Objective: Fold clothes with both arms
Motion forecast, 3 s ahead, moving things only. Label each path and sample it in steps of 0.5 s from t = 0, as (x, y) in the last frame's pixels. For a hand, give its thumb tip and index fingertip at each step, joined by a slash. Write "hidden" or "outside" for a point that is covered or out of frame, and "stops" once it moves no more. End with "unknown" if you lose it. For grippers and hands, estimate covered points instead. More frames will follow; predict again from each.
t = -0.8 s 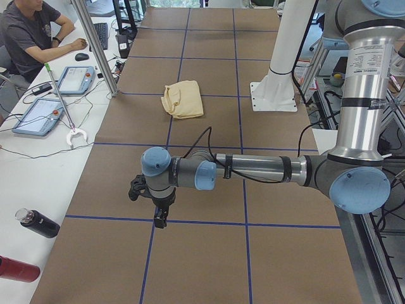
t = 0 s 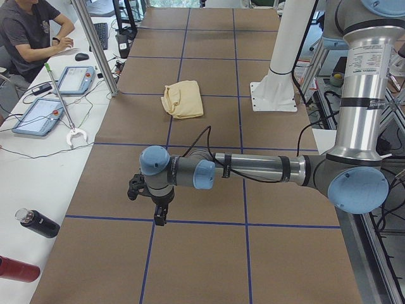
human hand: (70, 41)/(73, 46) (62, 51)/(65, 55) (54, 60)/(57, 65) (50, 65)/(53, 69) (51, 65)/(54, 67) (51, 66)/(54, 64) (52, 66)/(54, 61)

